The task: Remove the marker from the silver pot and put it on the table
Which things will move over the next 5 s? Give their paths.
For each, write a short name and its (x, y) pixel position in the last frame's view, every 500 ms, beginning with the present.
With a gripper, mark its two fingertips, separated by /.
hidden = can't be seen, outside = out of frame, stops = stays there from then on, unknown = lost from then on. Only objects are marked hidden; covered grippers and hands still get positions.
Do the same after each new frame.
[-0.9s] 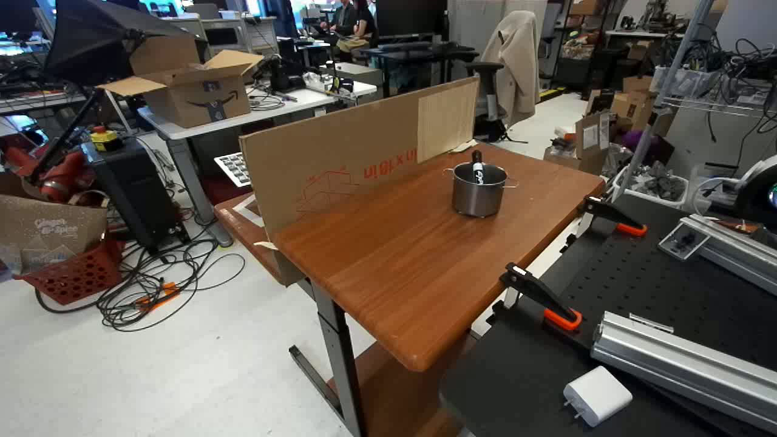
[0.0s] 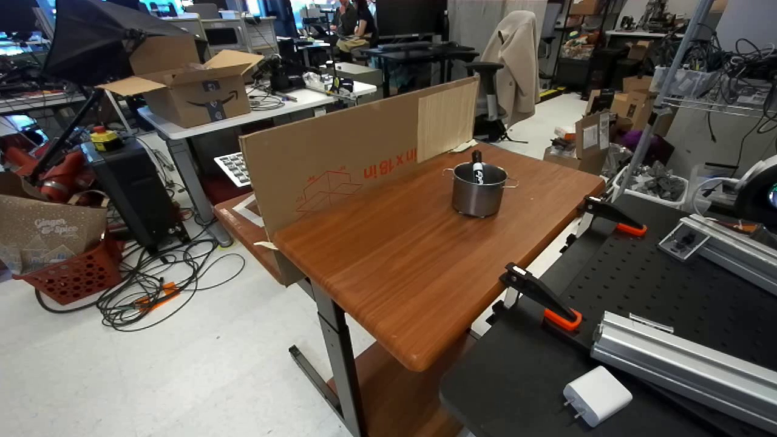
gripper: outside outside outside outside (529, 50)/(469, 52) (500, 100)/(446, 98) (502, 137)/(452, 136) (499, 150)/(452, 149) (487, 160)/(453, 160) (473, 161)/(463, 160) (472, 153)/(462, 153)

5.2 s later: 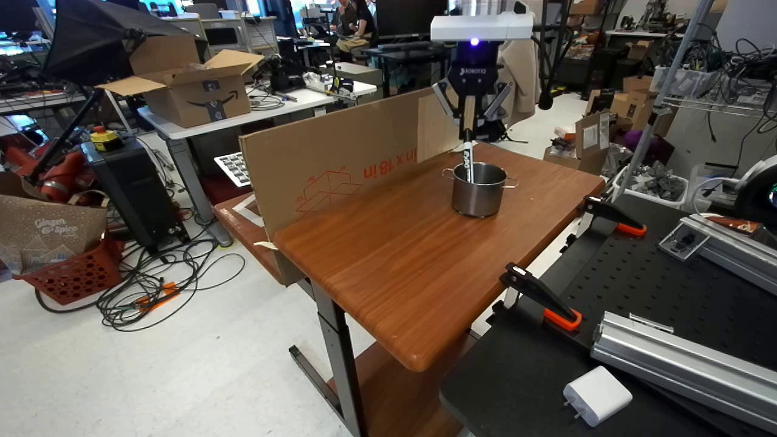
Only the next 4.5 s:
black and white marker: (469, 158) (475, 119) (465, 125) (454, 138) (447, 157) (443, 170) (444, 174) (447, 176) (453, 180) (446, 177)
gripper: (473, 139)/(463, 139) (486, 99)/(476, 97) (480, 111)/(471, 108) (469, 126)/(461, 123) (464, 145)/(457, 143) (463, 164)/(456, 162) (463, 170)/(456, 169) (469, 171)/(454, 169) (478, 166)/(447, 162) (482, 159)/(447, 157)

